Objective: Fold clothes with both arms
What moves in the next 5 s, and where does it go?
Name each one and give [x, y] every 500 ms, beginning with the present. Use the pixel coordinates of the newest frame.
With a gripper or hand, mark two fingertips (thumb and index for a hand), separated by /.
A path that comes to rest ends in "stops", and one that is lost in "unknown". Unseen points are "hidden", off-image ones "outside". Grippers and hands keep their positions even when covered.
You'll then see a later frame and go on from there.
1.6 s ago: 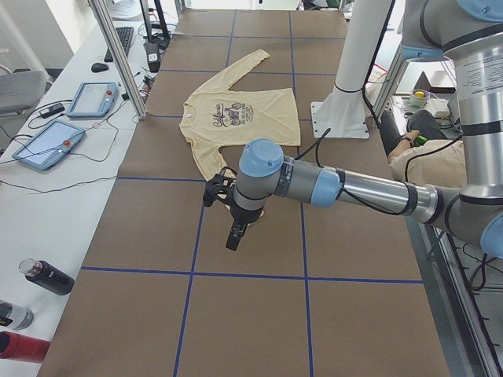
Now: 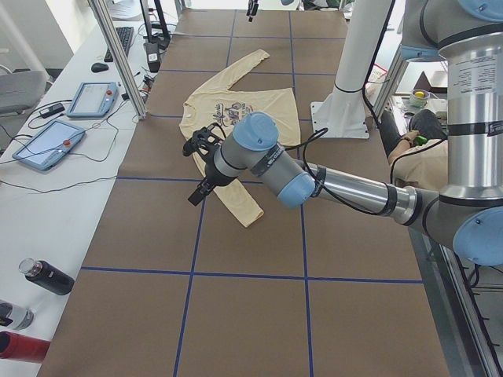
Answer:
robot's right gripper: [250, 25]/[249, 20] [254, 43]/[253, 37] [256, 49]/[255, 44] [260, 52]/[258, 47] [261, 54]/[259, 49] [260, 53]/[260, 51] [260, 52]/[260, 52] [257, 49]/[257, 49] [246, 47]/[246, 47] [226, 54]/[226, 54] [215, 78]/[215, 78]

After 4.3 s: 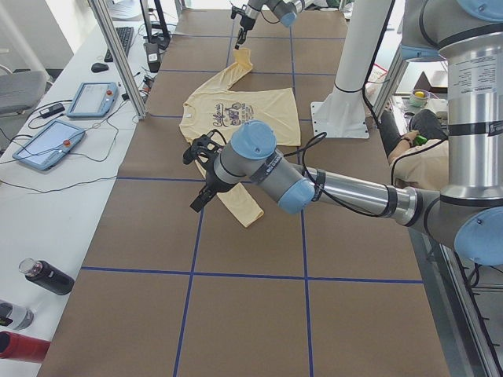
robot's left gripper: [196, 206]/[214, 185] [196, 207]/[214, 186] [196, 207]/[214, 186] [196, 209]/[214, 188] [196, 210]/[214, 189] [196, 210]/[214, 188] [199, 195]/[219, 177] [213, 191]/[227, 172] [222, 209]/[232, 190] [229, 226]/[236, 208] [238, 223]/[242, 209]
robot's right gripper: [236, 50]/[236, 50] [220, 64]/[220, 64] [209, 97]/[209, 97] [206, 115]/[206, 115] [209, 122]/[209, 122] [203, 120]/[207, 112] [198, 91]/[203, 81] [219, 49]/[219, 40] [236, 28]/[233, 20] [240, 25]/[236, 18] [240, 25]/[236, 18]

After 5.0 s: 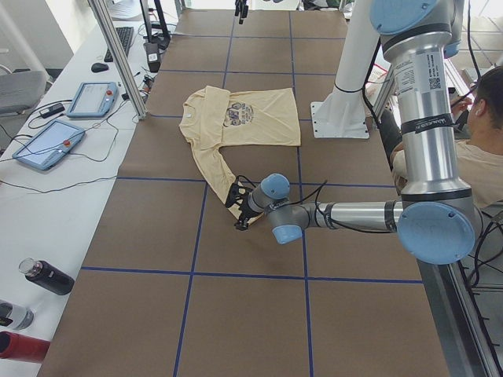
yellow long-sleeve shirt: [233, 131] [233, 131] [233, 131] [233, 131] [233, 131] [233, 131] [233, 131] [233, 131] [234, 129] [234, 126] [235, 121]
robot's left gripper: [238, 224]/[242, 209] [240, 225]/[243, 213] [241, 226]/[243, 216] [242, 225]/[244, 217] [243, 226]/[244, 217] [244, 227]/[245, 219] [246, 227]/[248, 219] [246, 220]/[247, 220] [247, 200]/[247, 199] [230, 139]/[230, 139] [225, 94]/[225, 94]

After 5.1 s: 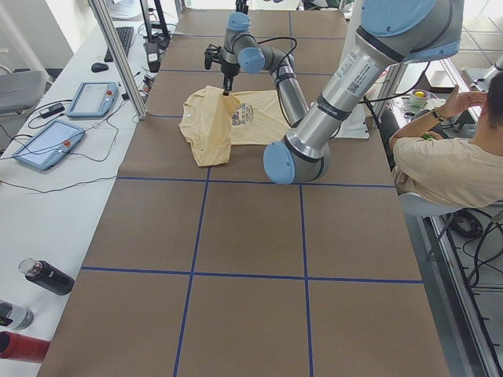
hand on the left: [457, 86]/[481, 93] [447, 105]/[460, 108] [436, 125]/[438, 122] [434, 130]/[432, 125] [432, 132]/[430, 127] [427, 137]/[426, 133] [424, 137]/[423, 134] [421, 137]/[420, 134] [417, 137]/[418, 134] outside outside
robot's left gripper: [223, 89]/[223, 89] [212, 79]/[212, 79] [216, 81]/[216, 81] [217, 82]/[216, 79] [221, 77]/[218, 64] [235, 83]/[233, 68] [251, 113]/[253, 97] [262, 136]/[265, 120] [282, 143]/[283, 128] [295, 144]/[294, 131] [297, 146]/[296, 134]
robot's right gripper: [240, 25]/[237, 18] [240, 25]/[237, 18] [240, 25]/[237, 18] [240, 25]/[237, 18] [240, 25]/[237, 18] [241, 29]/[239, 23] [252, 46]/[252, 40] [269, 69]/[269, 62] [275, 73]/[274, 66] stops

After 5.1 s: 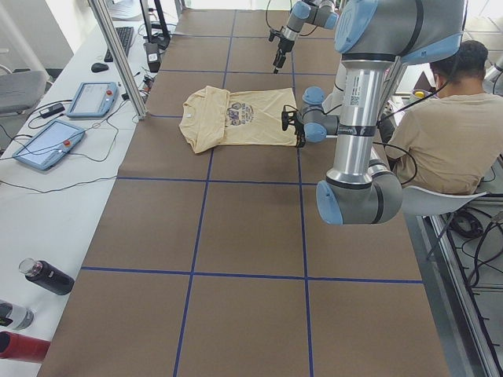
robot's left gripper: [297, 146]/[296, 135] [297, 146]/[296, 137] [297, 143]/[296, 140] [297, 136]/[297, 136] [297, 132]/[297, 132] stops
robot's right gripper: [275, 74]/[274, 66] [275, 74]/[274, 66] [275, 74]/[274, 66] [275, 75]/[275, 67] [279, 81]/[278, 74] [281, 86]/[280, 79] [283, 89]/[282, 85] [286, 90]/[285, 87] stops

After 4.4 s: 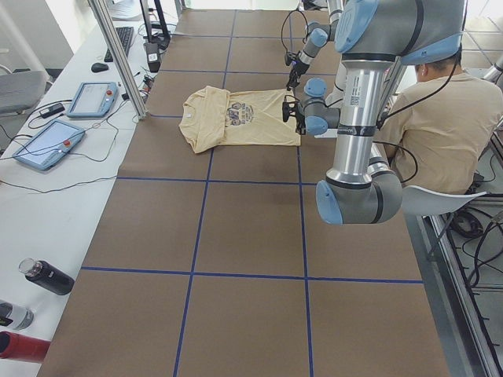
yellow long-sleeve shirt: [236, 119] [236, 119] [236, 119] [236, 118] [240, 116] [244, 114] stops
robot's left gripper: [297, 131]/[297, 131] [297, 131]/[297, 131] [297, 131]/[297, 131] [297, 131]/[297, 131] [301, 120]/[301, 120] [307, 113]/[307, 113] [301, 129]/[300, 123] [298, 136]/[297, 129] [299, 137]/[298, 131] [302, 138]/[301, 132] [304, 139]/[303, 133]
robot's right gripper: [289, 91]/[288, 88] [289, 91]/[288, 88] [289, 91]/[288, 88] [289, 89]/[289, 89] [290, 76]/[290, 76] [299, 65]/[299, 65] stops

